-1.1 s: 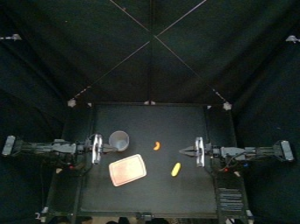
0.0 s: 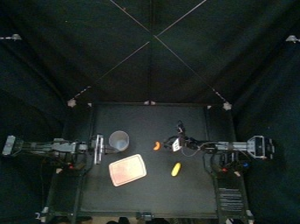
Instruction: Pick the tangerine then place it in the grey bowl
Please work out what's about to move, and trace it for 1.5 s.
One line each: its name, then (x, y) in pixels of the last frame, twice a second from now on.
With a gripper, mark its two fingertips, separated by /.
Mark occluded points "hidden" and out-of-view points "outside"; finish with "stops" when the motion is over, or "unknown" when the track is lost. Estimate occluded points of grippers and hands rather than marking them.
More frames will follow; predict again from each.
right gripper: (162, 143)/(165, 149) (156, 143)/(160, 148) stops

